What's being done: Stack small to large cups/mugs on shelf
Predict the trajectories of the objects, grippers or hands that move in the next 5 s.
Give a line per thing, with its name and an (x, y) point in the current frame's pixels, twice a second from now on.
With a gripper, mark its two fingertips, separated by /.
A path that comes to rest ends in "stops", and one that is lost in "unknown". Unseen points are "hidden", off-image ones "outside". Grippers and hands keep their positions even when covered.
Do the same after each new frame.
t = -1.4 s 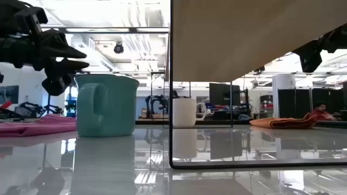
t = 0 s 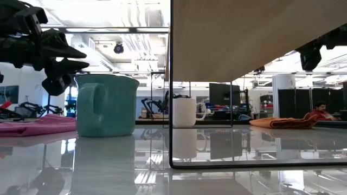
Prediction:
white mug: (188, 112) (188, 112) (188, 112) (188, 112) (188, 112) (188, 112) (188, 112) (190, 112) (189, 98) hidden hidden
robot's right gripper: (276, 25)/(271, 40) outside/(263, 10) outside/(237, 6) (188, 55)/(196, 61) (194, 73)/(201, 76) (188, 87)/(195, 90) (187, 101)/(194, 104) (191, 109)/(196, 111) (192, 99)/(192, 99) (197, 50)/(197, 50) (205, 36)/(205, 36)

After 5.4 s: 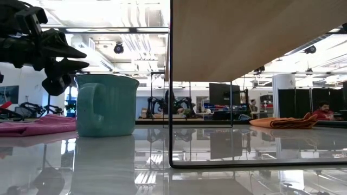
robot's left gripper: (85, 67)/(84, 60) (85, 67)/(84, 60) (85, 67)/(84, 61) (93, 48)/(91, 41) (81, 7)/(79, 0) (93, 20)/(91, 13) (96, 58)/(94, 55) (106, 70)/(104, 66) (116, 92)/(116, 91) (118, 61)/(118, 57) (107, 85)/(104, 83)
robot's right gripper: (205, 56)/(206, 56) (199, 43)/(205, 45) (235, 19)/(239, 21) (264, 34)/(264, 34) (261, 34)/(261, 34) (261, 34)/(262, 35) (257, 34)/(267, 37) (257, 35)/(268, 38) (257, 35)/(266, 39) (257, 31)/(267, 35) (256, 31)/(266, 35)

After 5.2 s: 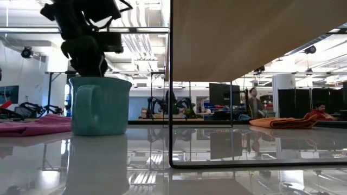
robot's left gripper: (109, 93)/(106, 91) (112, 94)/(112, 94) (132, 34)/(133, 33) (172, 10)/(172, 9) (195, 22)/(195, 22) (196, 27)/(201, 20) (168, 25)/(173, 18) (176, 34)/(181, 27) (180, 31)/(185, 23) (184, 18)/(190, 7) (183, 15)/(189, 3)
robot's right gripper: (256, 31)/(266, 35) (258, 28)/(268, 32) (293, 43)/(306, 47) (300, 72)/(316, 79) (285, 61)/(297, 71) (284, 58)/(295, 69) (265, 28)/(272, 41) (245, 21)/(246, 24) (238, 25)/(239, 28) (241, 36)/(242, 38) (235, 41)/(236, 43)

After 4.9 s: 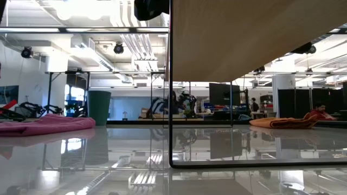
robot's left gripper: (183, 15)/(189, 3) (174, 29)/(179, 22) (184, 30)/(189, 24) (184, 26)/(189, 18) (170, 30)/(175, 23) (175, 26)/(180, 19) (175, 28)/(180, 21) (175, 29)/(180, 21) (175, 29)/(181, 22) (174, 35)/(179, 29) (143, 23)/(149, 20)
robot's right gripper: (235, 40)/(236, 42) (246, 38)/(247, 40) (239, 34)/(240, 37) (229, 37)/(230, 39) (252, 35)/(253, 37) (259, 37)/(260, 39) (259, 36)/(260, 38) (251, 24)/(252, 27) (236, 27)/(237, 30) (236, 27)/(237, 30) (250, 15)/(251, 18)

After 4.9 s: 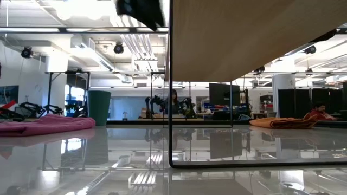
dark green cup: (99, 108) (99, 108) (99, 108) (99, 108) (98, 103) (99, 87) (109, 27) hidden hidden hidden hidden
robot's left gripper: (156, 28)/(161, 25) (120, 46)/(127, 44) (97, 70)/(105, 70) (94, 90)/(100, 92) (98, 98)/(98, 98) (97, 78)/(97, 78) (100, 20)/(100, 20) outside outside outside outside
robot's right gripper: (247, 17)/(248, 20) (278, 15)/(284, 29) (292, 35)/(305, 52) (289, 41)/(305, 57) (287, 41)/(303, 57) (284, 42)/(299, 57) (286, 44)/(301, 59) (284, 23)/(295, 43) outside outside outside

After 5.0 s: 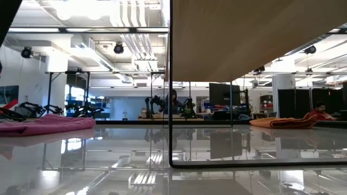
robot's left gripper: outside outside outside outside outside outside (100, 7)/outside (96, 36)/(93, 28) (97, 50)/(95, 42) (98, 54)/(97, 47) (98, 54)/(97, 47)
robot's right gripper: outside outside outside outside outside outside outside outside (283, 11)/(283, 11) (272, 31)/(272, 31) (267, 44)/(267, 44)

